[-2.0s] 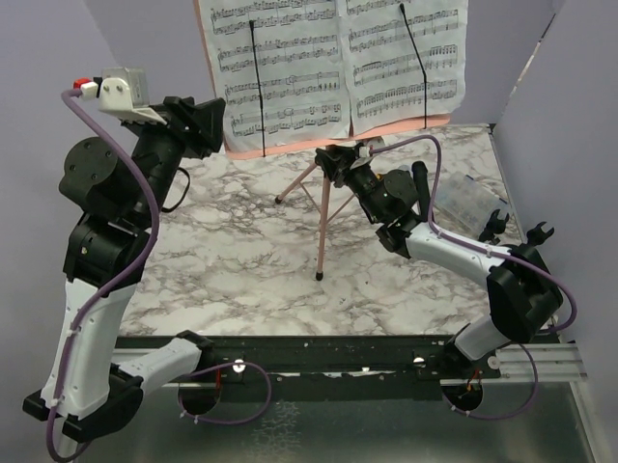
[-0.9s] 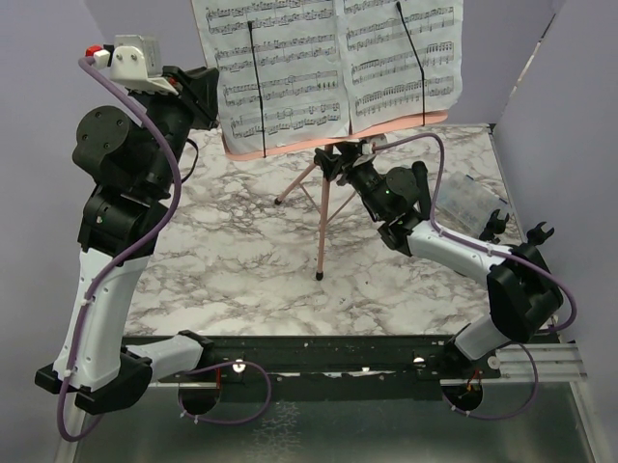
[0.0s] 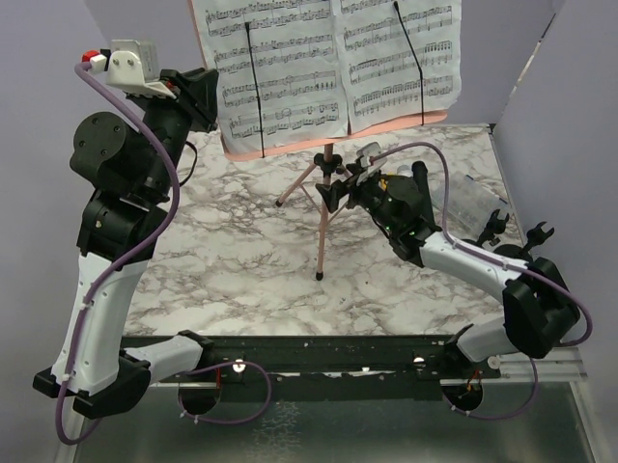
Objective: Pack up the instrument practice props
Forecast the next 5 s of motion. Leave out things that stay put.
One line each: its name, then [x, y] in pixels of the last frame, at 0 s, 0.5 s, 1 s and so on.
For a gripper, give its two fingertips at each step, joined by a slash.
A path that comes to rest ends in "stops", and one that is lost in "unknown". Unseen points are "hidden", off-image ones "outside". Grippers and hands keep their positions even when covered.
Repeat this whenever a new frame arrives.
sheet music page: [272, 71] [272, 71] [272, 71] [273, 71] [274, 71] [276, 71] [277, 69] [267, 68] [267, 68] [267, 68] [258, 68]
robot's left gripper: [205, 69]/[214, 69] [199, 68]/[212, 68] [208, 67]/[221, 68] [219, 74]/[230, 74] [218, 76]/[228, 77] [220, 78]/[230, 78] [224, 78]/[232, 78] [226, 77]/[226, 77] [195, 77]/[196, 77] [202, 76]/[229, 77] [212, 76]/[213, 76]
robot's right gripper: [317, 185]/[345, 166] [344, 197]/[372, 172] [354, 194]/[373, 158] [322, 152]/[335, 122] [270, 133]/[289, 105] [256, 108]/[273, 89] [253, 103]/[263, 93] [256, 98]/[256, 97] stops

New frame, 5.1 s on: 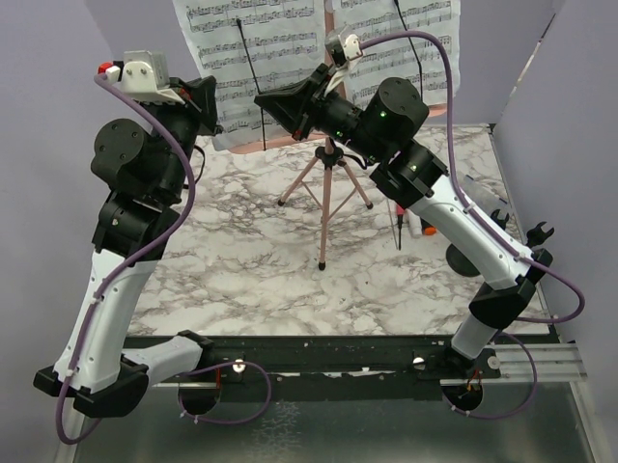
sheet music page: [257, 68] [213, 71] [145, 80] [149, 113] [176, 136] [197, 175] [220, 176] [228, 187] [212, 186] [202, 178] [201, 177]
robot's left gripper: [211, 76]/[211, 76] [172, 82]/[172, 82] [123, 123]/[123, 123] [118, 147]/[118, 147] [173, 165]/[173, 165] [176, 179]/[176, 179] [211, 173]/[211, 173] [196, 186]/[196, 186] [179, 187]/[179, 187] [169, 179]/[169, 179] [159, 173]/[162, 173]
robot's right gripper: [257, 96]/[258, 96] [259, 96]/[259, 96] [259, 96]/[260, 96] [254, 108]/[267, 95] [290, 124]/[317, 86] [354, 143]/[390, 95] [370, 149]/[411, 105] [370, 143]/[414, 103] [383, 140]/[430, 105] [403, 132]/[455, 102] [407, 133]/[459, 103]

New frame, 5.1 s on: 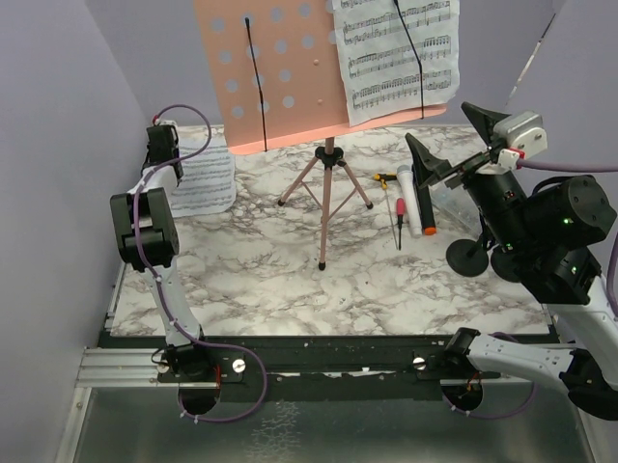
sheet music page: [398, 48] [398, 48] [398, 48] [398, 48] [398, 48] [398, 48] [398, 48] [398, 48] [398, 46] [388, 47] [357, 48]
robot's left gripper: [156, 171]/[165, 170] [117, 100]/[145, 95] [95, 46]/[130, 35] [195, 21]/[227, 25] [326, 60]/[351, 73] [329, 67]/[365, 72] [332, 68]/[363, 69] [340, 68]/[370, 69] [357, 75]/[366, 76] [356, 72]/[356, 72] [316, 62]/[316, 62]
robot's right gripper: [408, 132]/[461, 102] [404, 122]/[456, 96] [384, 92]/[437, 69] [390, 82]/[441, 65] [398, 80]/[438, 67] [389, 83]/[422, 71] [392, 81]/[423, 70] [392, 78]/[420, 68] [407, 71]/[411, 70] [410, 72]/[410, 72] [413, 71]/[414, 71]

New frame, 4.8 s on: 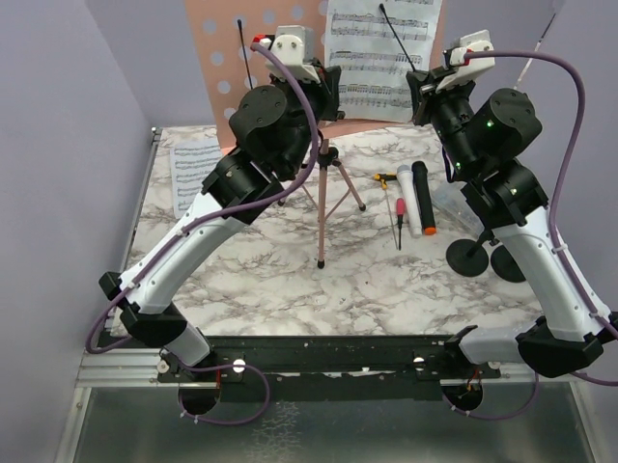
sheet music page: [379, 48] [333, 48] [256, 41] [187, 51] [128, 73] [102, 102] [137, 135] [162, 169] [172, 155] [204, 148] [214, 171]
robot's left gripper: [337, 67]/[337, 67] [287, 60]/[287, 60] [213, 52]/[213, 52] [150, 77]/[150, 77] [133, 134]/[133, 134] [145, 164]/[145, 164] [187, 183]/[187, 183] [186, 199]/[186, 199] [196, 150]/[196, 150] [216, 131]/[216, 131] [202, 185]/[202, 185]
robot's right gripper: [412, 71]/[412, 71] [414, 70]/[414, 70] [414, 70]/[414, 70] [413, 71]/[415, 70] [410, 74]/[418, 71] [408, 78]/[432, 70] [407, 83]/[456, 68] [412, 93]/[465, 77] [427, 100]/[482, 84] [435, 104]/[492, 88] [434, 104]/[490, 89]

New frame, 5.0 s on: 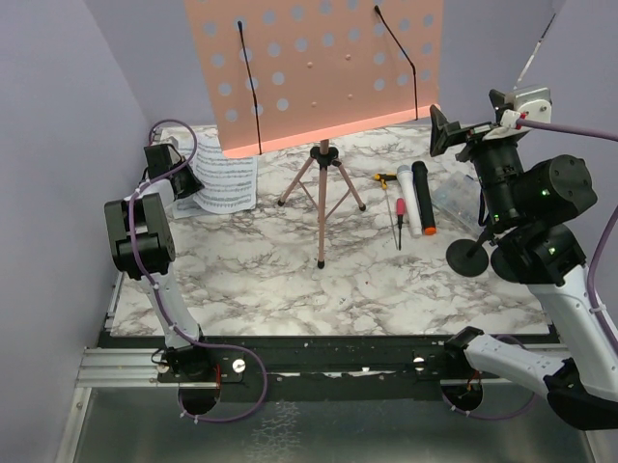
sheet music page: [214, 171] [208, 171] [202, 174] [204, 175] stops
robot's left gripper: [202, 185]/[202, 185] [189, 180]/[189, 180] [183, 186]/[183, 186] [187, 189]/[187, 189] [175, 185]/[187, 175] [169, 173]/[188, 161] [214, 183]/[243, 175] [256, 189]/[284, 197] [288, 175]/[315, 193] [276, 165]/[307, 180] [264, 149]/[291, 165]
robot's right gripper: [434, 104]/[490, 89] [434, 104]/[490, 89] [430, 108]/[485, 93] [427, 112]/[481, 97] [424, 135]/[476, 116] [399, 172]/[441, 150] [367, 195]/[400, 173] [354, 191]/[384, 170] [345, 193]/[373, 173] [343, 203]/[369, 182] [333, 198]/[358, 178]

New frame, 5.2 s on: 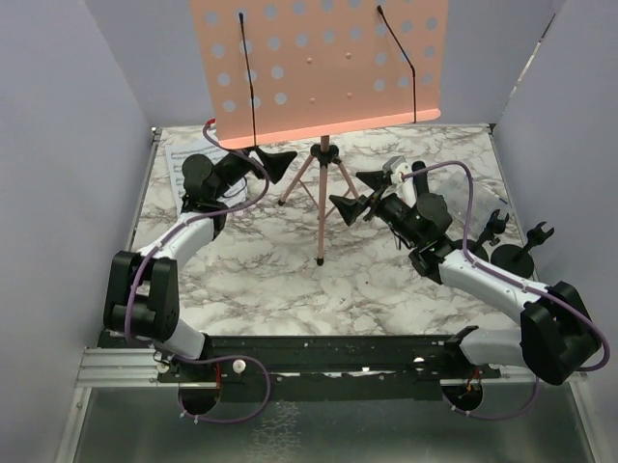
pink perforated music stand: [320, 86] [337, 73] [337, 74] [336, 74] [333, 76] [321, 93] [331, 95] [339, 94] [337, 104] [337, 113] [341, 112]
robot's left gripper: [272, 132]/[295, 150] [285, 133]/[301, 152] [277, 168]/[295, 182] [278, 175]/[298, 189] [279, 180]/[299, 193] [287, 179]/[308, 196] [303, 168]/[325, 182] [330, 176]/[332, 178] [331, 195]/[333, 197] [301, 186]/[321, 203] [316, 157]/[337, 178]
robot's right gripper: [331, 195]/[356, 173] [331, 192]/[356, 172] [330, 155]/[359, 137] [325, 122]/[350, 109] [330, 119]/[334, 117] [330, 133]/[334, 130] [336, 139]/[340, 136] [338, 142]/[341, 139] [339, 157]/[342, 154] [343, 165]/[346, 162] [343, 165]/[346, 162]

